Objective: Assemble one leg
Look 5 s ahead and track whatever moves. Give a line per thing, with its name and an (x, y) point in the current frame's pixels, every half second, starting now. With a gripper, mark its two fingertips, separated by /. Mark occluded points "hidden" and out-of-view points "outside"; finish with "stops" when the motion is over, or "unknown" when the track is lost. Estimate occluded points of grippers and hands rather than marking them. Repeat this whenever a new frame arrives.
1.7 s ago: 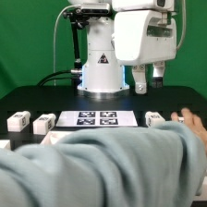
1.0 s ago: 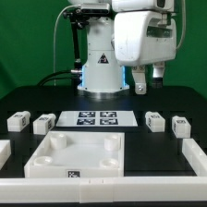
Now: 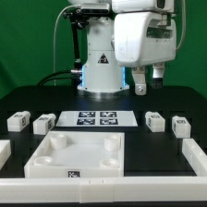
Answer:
white square tabletop: (80, 155) (80, 155) (80, 155) (80, 155) (80, 155) (80, 155) (80, 155) (78, 156) (75, 158) (75, 158) (81, 158)
gripper: (144, 93)/(156, 88) (145, 96)/(157, 91) (134, 101)/(143, 95) (102, 106)/(108, 98) (99, 110)/(105, 101) (81, 131)/(87, 119) (81, 148)/(87, 133) (82, 147)/(86, 136) (84, 142)/(85, 141) stops

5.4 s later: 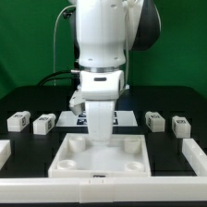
white square tabletop: (102, 158) (104, 158) (134, 157) (151, 158) (151, 159) stops
gripper: (104, 142)/(105, 140) (106, 142)/(106, 140) (128, 141)/(128, 140) (142, 143)/(142, 142) (142, 144)/(142, 142) (144, 150)/(141, 136) (144, 151)/(141, 135) (140, 128)/(141, 116) (136, 120)/(142, 110) (128, 119)/(151, 112) (144, 116)/(172, 112)

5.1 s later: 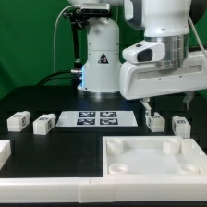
white table leg with tags: (181, 126) (181, 126) (181, 126) (181, 126) (181, 126) (181, 126) (181, 126) (181, 126) (181, 127) (178, 115) (177, 103)
gripper: (151, 115)/(179, 111) (170, 113)/(196, 108) (165, 107)/(191, 103) (170, 111)/(195, 107) (171, 118)/(197, 116) (169, 119)/(196, 117) (169, 125)/(196, 123) (169, 128)/(194, 126) (176, 127)/(188, 126) (174, 122)/(186, 121) (172, 99)/(184, 99)

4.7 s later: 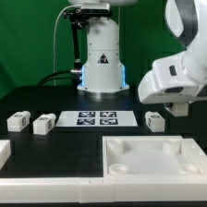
white table leg with tags: (176, 106) (177, 101) (175, 100) (181, 101) (190, 104) (190, 109) (190, 114) (190, 120) (190, 130) (191, 141) (190, 148)
gripper: (171, 110)/(183, 109) (172, 100)/(184, 99) (168, 99)/(181, 98) (168, 101)/(181, 99) (187, 101)/(202, 99) (187, 101)/(202, 99) (179, 113)/(196, 110) (178, 116)/(195, 113) (179, 132)/(196, 130) (180, 140)/(197, 137) (179, 146)/(196, 143)

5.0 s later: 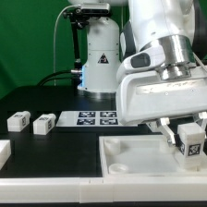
white table leg with tags: (190, 148) (188, 148) (186, 147) (186, 147) (186, 147) (186, 147) (186, 147) (186, 147) (186, 148) (187, 148) (187, 149)
gripper: (179, 146)/(196, 143) (181, 146)/(197, 144) (170, 149)/(205, 143) (170, 148)/(205, 142) (169, 139)/(205, 133) (172, 141)/outside (170, 143)/(205, 134) (179, 144)/(195, 139) (179, 143)/(196, 140) (176, 142)/(194, 143) (176, 142)/(190, 146)

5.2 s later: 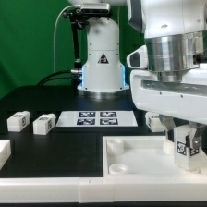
gripper: (176, 142)/(190, 146) (171, 141)/outside (174, 144)/outside (176, 147)/(205, 137) (184, 144)/(197, 140) (181, 145)/(198, 141) (179, 143)/(198, 144) (182, 141)/(196, 146) (173, 140)/(205, 148) (174, 143)/outside (176, 147)/outside

